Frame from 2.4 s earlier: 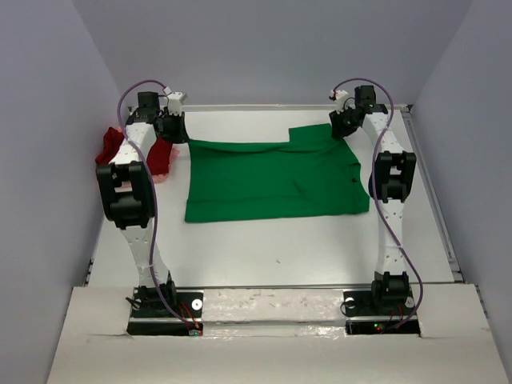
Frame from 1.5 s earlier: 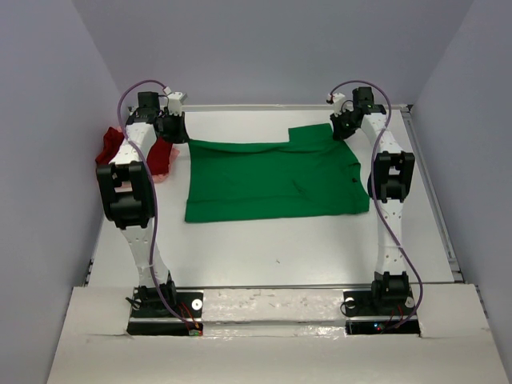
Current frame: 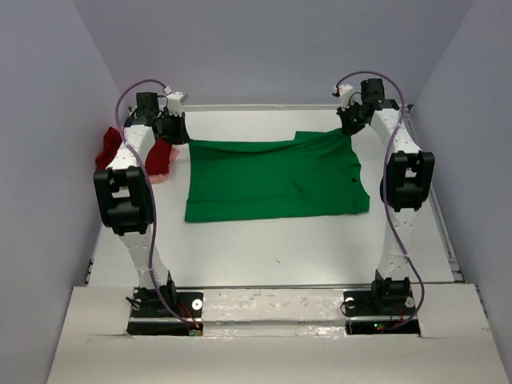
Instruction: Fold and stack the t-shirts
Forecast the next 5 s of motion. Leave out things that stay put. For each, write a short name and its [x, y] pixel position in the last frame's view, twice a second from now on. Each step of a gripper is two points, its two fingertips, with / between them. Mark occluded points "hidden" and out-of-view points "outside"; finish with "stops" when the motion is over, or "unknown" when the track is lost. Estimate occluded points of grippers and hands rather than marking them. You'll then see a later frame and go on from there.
green t-shirt: [278, 177] [278, 179] [278, 183] [278, 184] stops
robot's left gripper: [190, 140]/[190, 140] [189, 140]/[189, 140] [190, 154]/[190, 154] [189, 155]/[189, 155] [186, 160]/[186, 160] [182, 167]/[182, 167] [185, 171]/[185, 171] [190, 173]/[190, 173] [180, 175]/[185, 177] [168, 163]/[174, 166] [163, 155]/[171, 158]
robot's right gripper: [343, 131]/[343, 131] [348, 131]/[348, 131] [351, 143]/[351, 143] [351, 151]/[351, 151] [351, 161]/[351, 161] [351, 167]/[351, 167] [349, 173]/[349, 173] [350, 174]/[350, 174] [347, 180]/[356, 173] [347, 168]/[357, 159] [326, 144]/[334, 139]

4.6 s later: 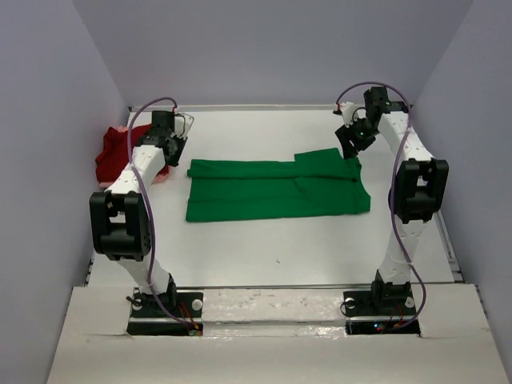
robot's right gripper: [345, 158]/[355, 150] [321, 151]/[328, 146] [310, 148]/[317, 142] [315, 154]/[321, 148] [320, 154]/[320, 154] [324, 156]/[324, 156] [328, 161]/[328, 161] [326, 178]/[326, 178] [324, 187]/[324, 187] [322, 202]/[331, 193] [332, 171]/[337, 166]

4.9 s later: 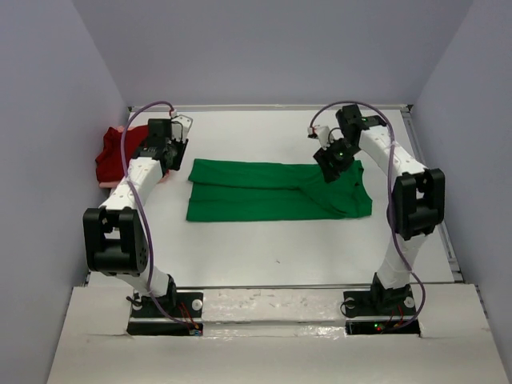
robot's left gripper: [168, 158]/[177, 162] [213, 164]/[216, 167] [215, 173]/[216, 174] [208, 173]/[211, 175] [197, 170]/[200, 173] [190, 177]/[193, 181] [191, 175]/[194, 179] [193, 178]/[193, 178] [194, 181]/[194, 181] [191, 175]/[191, 175] [189, 177]/[190, 179]
robot's right gripper: [327, 181]/[335, 172] [344, 175]/[344, 175] [342, 181]/[342, 181] [343, 190]/[343, 190] [342, 190]/[342, 190] stops

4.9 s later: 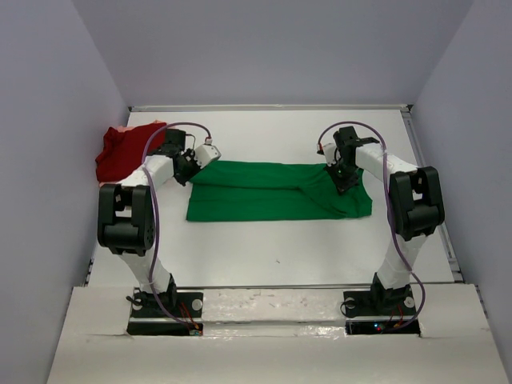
robot's left gripper: [188, 176]/[190, 178] [191, 179]/[193, 182] [190, 177]/[192, 181] [191, 180]/[191, 181] [191, 177]/[191, 177] [186, 164]/[186, 164] [187, 174]/[188, 175] [183, 173]/[187, 180] [206, 161]/[206, 161] [221, 175]/[221, 175] [214, 178]/[214, 178]
robot's right gripper: [340, 194]/[340, 194] [340, 194]/[340, 194] [340, 196]/[340, 196] [340, 197]/[340, 197] [341, 197]/[341, 197] [340, 196]/[340, 196] [340, 196]/[340, 196] [340, 196]/[342, 195] [346, 192]/[346, 192] [348, 204]/[348, 204] [342, 198]/[342, 198]

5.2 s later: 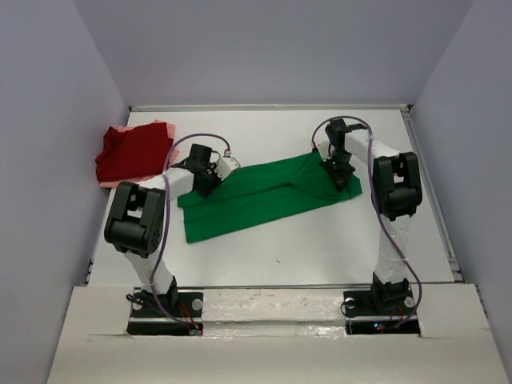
green t-shirt: [267, 192] [259, 187] [254, 184] [253, 185] stops
robot's left gripper: [210, 190]/[210, 190] [224, 218]/[224, 218] [224, 191]/[224, 191] [191, 178]/[191, 178] stops
robot's right gripper: [339, 190]/[339, 190] [318, 157]/[318, 157] [313, 143]/[319, 138] [292, 151]/[295, 148] [282, 158]/[284, 156] [281, 161]/[284, 156] [284, 159]/[284, 159] [286, 161]/[286, 161] [286, 165]/[286, 165] [284, 173]/[284, 173] [280, 187]/[288, 176]

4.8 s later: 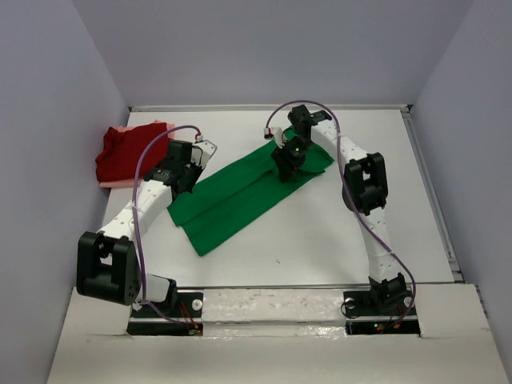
green t-shirt: [251, 188] [252, 187] [252, 187] [251, 188] [251, 183] [254, 176] [257, 169] [258, 164] stops
robot's left gripper: [188, 180]/[188, 180] [189, 180]/[189, 180] [189, 181]/[189, 181] [191, 176]/[191, 176] [191, 176]/[191, 176] [191, 176]/[191, 176] [191, 178]/[191, 178] [190, 178]/[190, 178] [199, 170]/[199, 170] [211, 179]/[211, 179] [211, 173]/[211, 173]
robot's right gripper: [281, 182]/[287, 174] [283, 188]/[289, 181] [289, 169]/[289, 169] [299, 167]/[299, 167] [302, 158]/[302, 158] [306, 142]/[306, 142] [295, 128]/[295, 128] [303, 128]/[303, 128] [314, 91]/[314, 91] [289, 183]/[289, 183] [270, 198]/[270, 198]

